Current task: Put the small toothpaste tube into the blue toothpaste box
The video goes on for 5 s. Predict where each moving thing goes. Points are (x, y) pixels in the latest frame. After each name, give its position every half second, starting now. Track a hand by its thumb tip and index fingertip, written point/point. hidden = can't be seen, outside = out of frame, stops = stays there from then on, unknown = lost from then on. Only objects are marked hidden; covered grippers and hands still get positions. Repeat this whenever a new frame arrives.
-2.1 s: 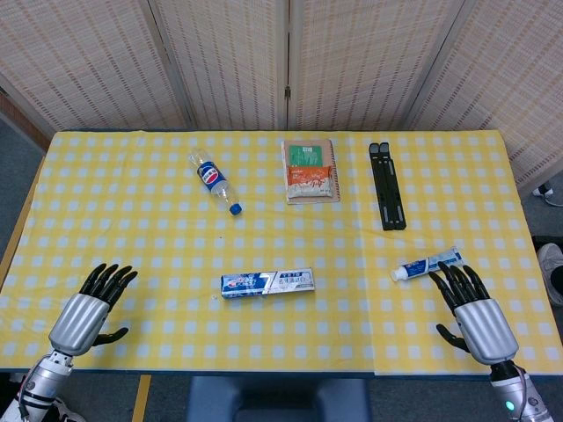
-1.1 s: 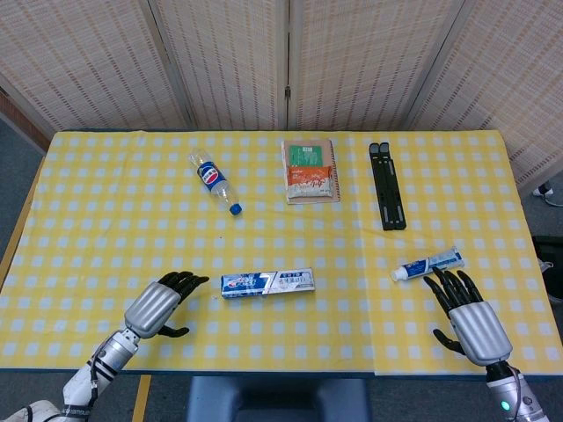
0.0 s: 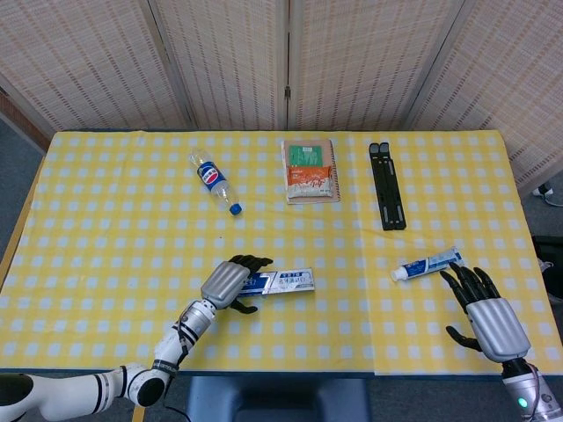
blue and white toothpaste box: (267, 283) (267, 283) (270, 283) (271, 282) (261, 275) (253, 269) (246, 264) (241, 261) (238, 259) (234, 256) (238, 259)
small toothpaste tube: (428, 265) (428, 265) (428, 265) (428, 265) (428, 265) (428, 265) (425, 264) (418, 264) (409, 263) (391, 263) (369, 240)
left robot hand: (257, 309)/(272, 261) (261, 301)/(272, 263) (264, 299)/(270, 267) (263, 298)/(265, 269) (252, 292)/(253, 263) (245, 286)/(246, 258) (238, 281)/(239, 254) (232, 278)/(232, 250) (230, 277)/(229, 248) (225, 275)/(222, 247) (234, 278)/(228, 248)
right robot hand: (447, 328)/(441, 272) (453, 325)/(449, 269) (451, 324)/(444, 269) (446, 317)/(432, 266) (440, 295)/(416, 255) (426, 287)/(405, 256) (414, 282)/(395, 254) (406, 276)/(390, 251) (403, 273)/(393, 247) (386, 274)/(387, 251) (376, 248)/(384, 223)

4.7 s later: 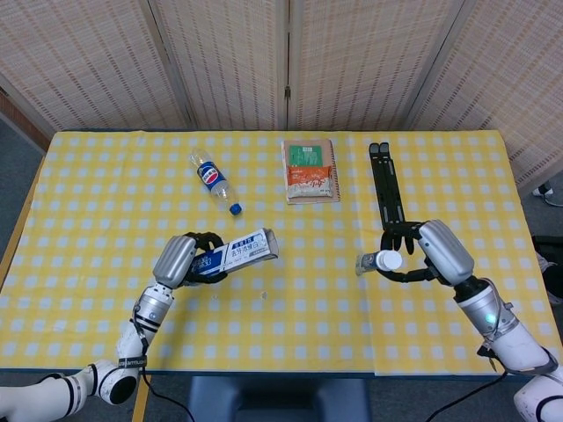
blue and white toothpaste box: (233, 255) (241, 261) (254, 262) (254, 258) (253, 255) (253, 251) (251, 247) (248, 244) (244, 240) (208, 230) (194, 234)
small toothpaste tube: (378, 262) (365, 229) (338, 229) (325, 230) (327, 230) (315, 227) (301, 230) (297, 230) (299, 221) (235, 206) (197, 225)
left robot hand: (226, 273)/(222, 245) (238, 280)/(231, 249) (252, 282)/(244, 251) (253, 279)/(245, 248) (252, 274)/(245, 245) (254, 270)/(246, 240) (253, 267)/(244, 236) (249, 263)/(239, 233) (245, 259)/(234, 229) (211, 251)/(196, 219) (199, 255)/(184, 224)
right robot hand: (379, 270)/(384, 247) (374, 237)/(384, 211) (347, 237)/(355, 209) (333, 239)/(339, 210) (335, 240)/(340, 211) (324, 236)/(329, 207) (310, 237)/(314, 210) (304, 240)/(309, 211) (308, 239)/(309, 200) (331, 238)/(331, 192) (354, 238)/(355, 193)

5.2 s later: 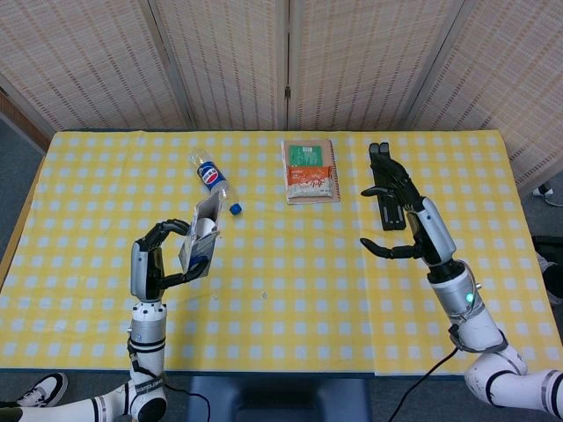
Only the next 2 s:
blue and white toothpaste box: (201, 239) (221, 286) (217, 302) (214, 293) (214, 293)
left robot hand: (206, 261)/(192, 230) (218, 302)/(217, 274) (213, 314)/(218, 283) (194, 304)/(199, 250) (136, 299)/(134, 238)
right robot hand: (361, 239)/(362, 193) (371, 252)/(371, 206) (370, 260)/(371, 214) (373, 265)/(376, 217) (407, 281)/(404, 225)

